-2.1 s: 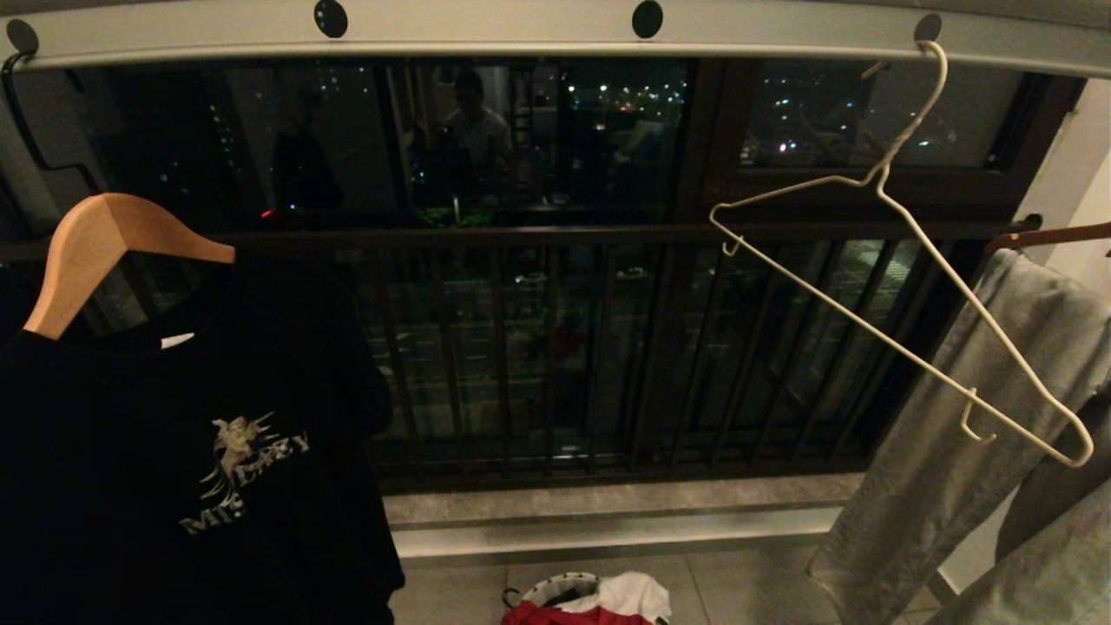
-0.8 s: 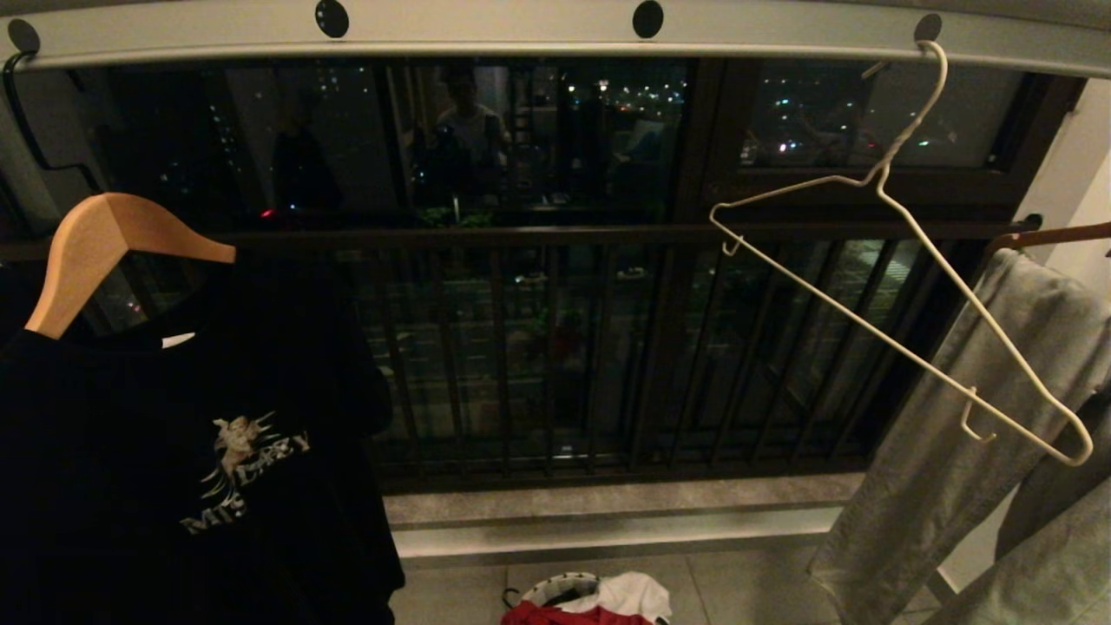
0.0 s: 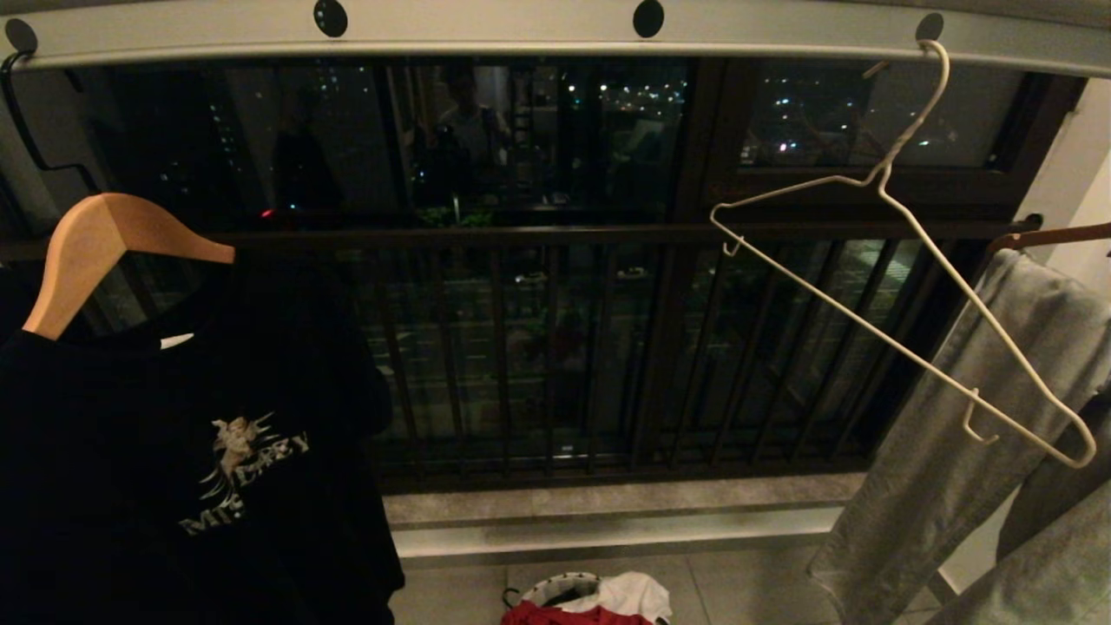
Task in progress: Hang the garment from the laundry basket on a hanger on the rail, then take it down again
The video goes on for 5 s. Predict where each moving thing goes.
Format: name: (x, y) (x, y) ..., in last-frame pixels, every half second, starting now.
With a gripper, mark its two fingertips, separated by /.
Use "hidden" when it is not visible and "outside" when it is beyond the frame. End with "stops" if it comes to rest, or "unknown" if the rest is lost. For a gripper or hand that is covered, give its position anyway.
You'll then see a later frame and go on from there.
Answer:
white wire hanger: (903, 260) (903, 260) (903, 260) (903, 260) (897, 260) (882, 256) (871, 251) (869, 250) (877, 249) (896, 247) (917, 245)
robot's right gripper: outside (1073, 175)/(1076, 174) (973, 228)/(997, 224) (921, 238)/(996, 226) (877, 294)/(964, 272) (843, 325)/(930, 302) (833, 337)/(920, 314) (837, 337)/(919, 315) (872, 333)/(885, 329) (876, 331)/(891, 327) (894, 320)/(908, 316)

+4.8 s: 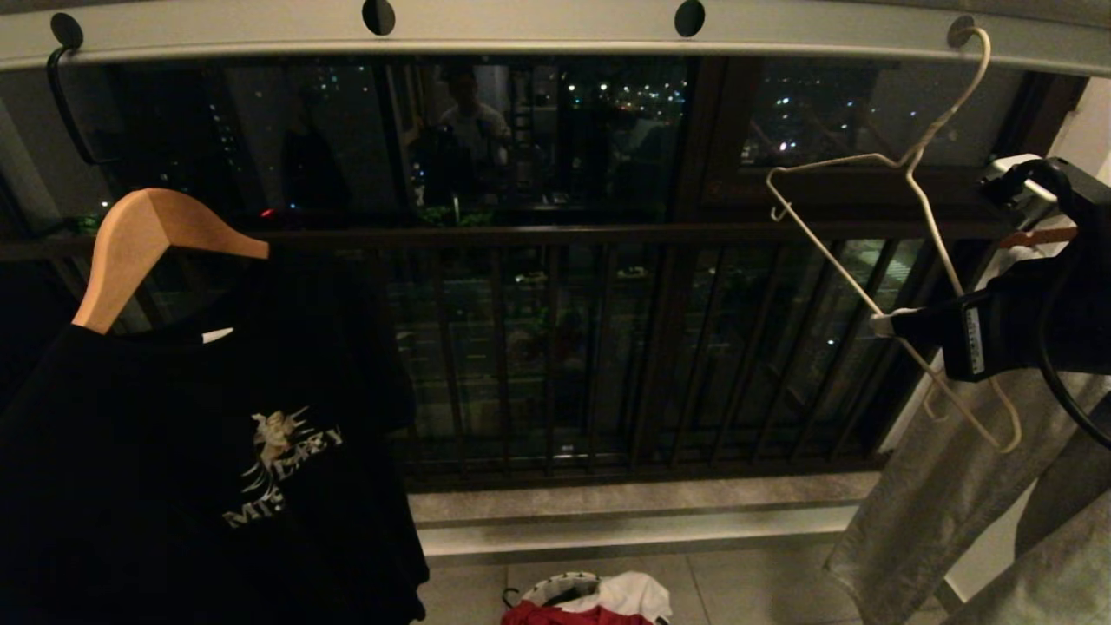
white wire hanger: (906, 245) (932, 246) (966, 255) (1010, 276) (1017, 320) (965, 373) (909, 405) (882, 410) (881, 406) (886, 400) (894, 393)
robot's right gripper: (885, 325)/(899, 321) (906, 322)/(921, 317) (941, 331)/(957, 326) (1004, 356)/(1020, 349) (1025, 459)/(1036, 447) (972, 523)/(979, 507) (911, 546)/(914, 527) (899, 545)/(902, 525) (898, 541)/(902, 522) (897, 535)/(901, 517) (905, 534)/(908, 514)

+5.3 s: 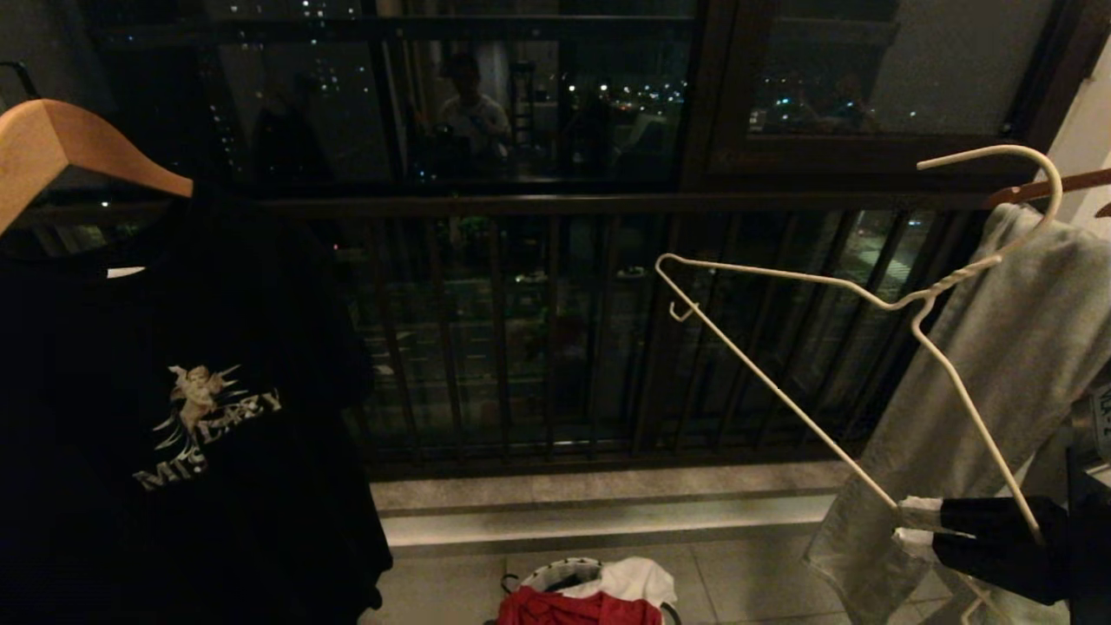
white wire hanger: (897, 389) (905, 379) (908, 384) (916, 392) (927, 389) (929, 399) (935, 398) (944, 380) (950, 358) (921, 328) (891, 310)
red printed T-shirt: (583, 623) (585, 623) (587, 622) (590, 610) (595, 594) (599, 575) (602, 565) stops
robot's right gripper: (905, 528)/(909, 509) (905, 519)/(910, 500) (909, 527)/(913, 508) (916, 535)/(920, 515) (926, 536)/(930, 516) (928, 547)/(933, 527) (932, 548)/(937, 528) (944, 543)/(949, 523) (930, 518)/(935, 499) (900, 480)/(906, 462) (871, 443)/(878, 427)

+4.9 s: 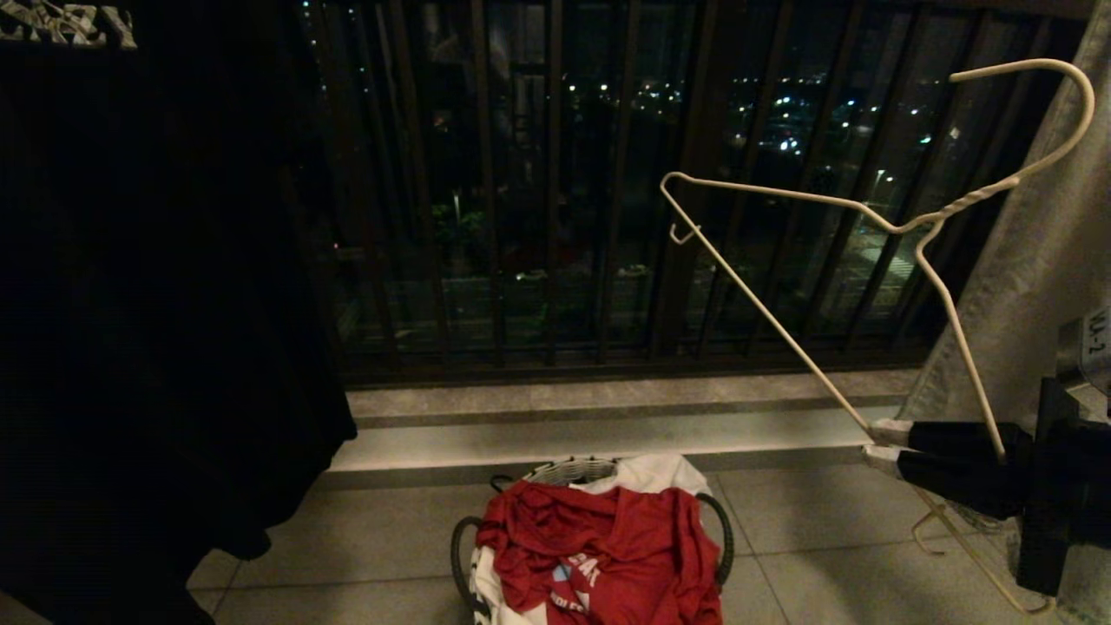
white wire hanger: (889, 312) (903, 296) (915, 281) (916, 278) (912, 276) (915, 270) (921, 263) (930, 254) (936, 247) stops
red printed T-shirt: (602, 564) (602, 564) (602, 564) (602, 564) (602, 563) (603, 558) (607, 548) (612, 539) (617, 530) stops
robot's left gripper: outside outside outside (165, 508)/(169, 510) (277, 471)/(280, 473) (291, 473)/(294, 475) (303, 452)/(306, 454) (330, 461)/(333, 464) (364, 449)/(367, 451) (399, 442)/(401, 444) (485, 414)/(488, 416)
robot's right gripper: (871, 448)/(878, 431) (874, 430)/(881, 415) (878, 413)/(885, 399) (877, 408)/(884, 394) (873, 407)/(881, 393) (874, 405)/(882, 392) (879, 395)/(887, 381) (883, 387)/(891, 374) (894, 384)/(902, 371) stops

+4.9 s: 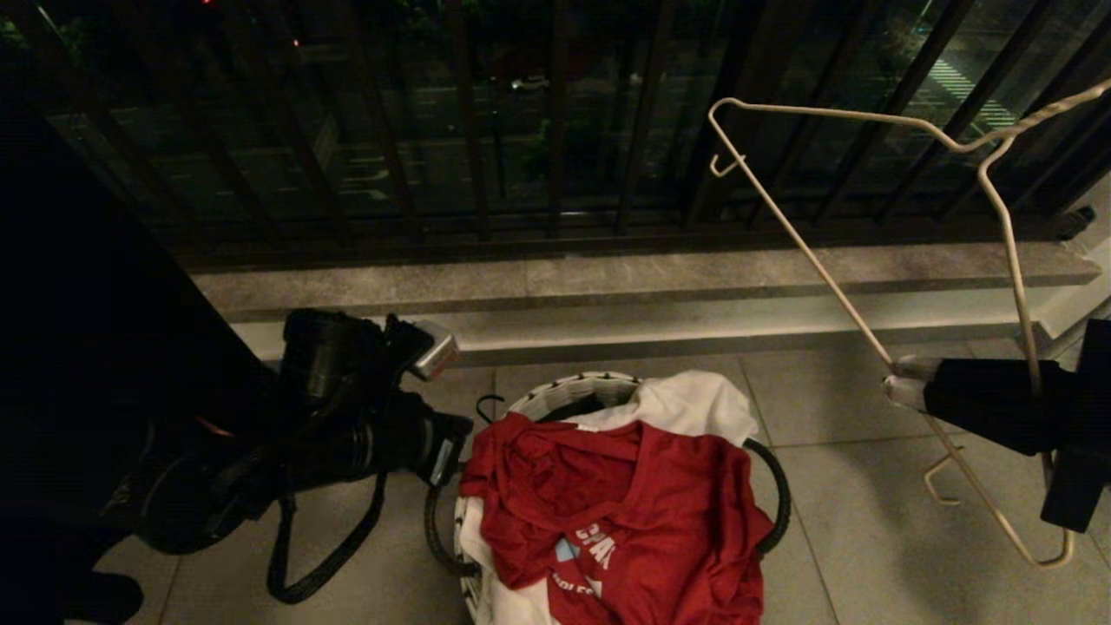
robot's left gripper: (476, 417)/(478, 418) (497, 418)/(523, 433) (497, 415)/(545, 441) (501, 420)/(560, 451) (514, 427)/(580, 461) (525, 442)/(593, 472) (533, 442)/(603, 466) (523, 446)/(591, 468) (522, 446)/(589, 468) (535, 453)/(570, 465) (546, 456)/(548, 456)

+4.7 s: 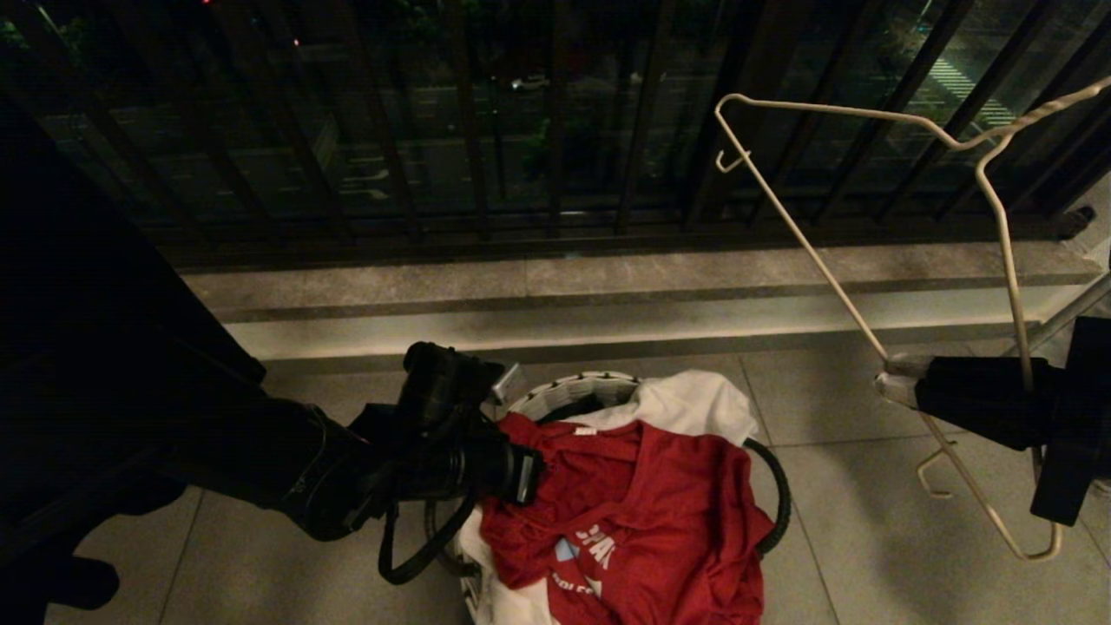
white wire hanger: (936, 240) (944, 232) (948, 228) (924, 244) (904, 258) (888, 268) (880, 275) stops
robot's left gripper: (549, 459)/(554, 460) (541, 451)/(544, 452) (523, 443)/(525, 444) (508, 439)/(511, 440) (507, 436)/(510, 437) (500, 437)/(503, 438) (500, 437)/(503, 438) (500, 439)/(503, 440) (500, 437)/(502, 439) (499, 432)/(501, 433) (498, 427)/(501, 428)
robot's right gripper: (886, 382)/(894, 369) (887, 379)/(894, 368) (886, 381)/(893, 369) (867, 407)/(872, 393) (851, 422)/(855, 408) (841, 426)/(845, 412) (833, 429)/(838, 415) stops

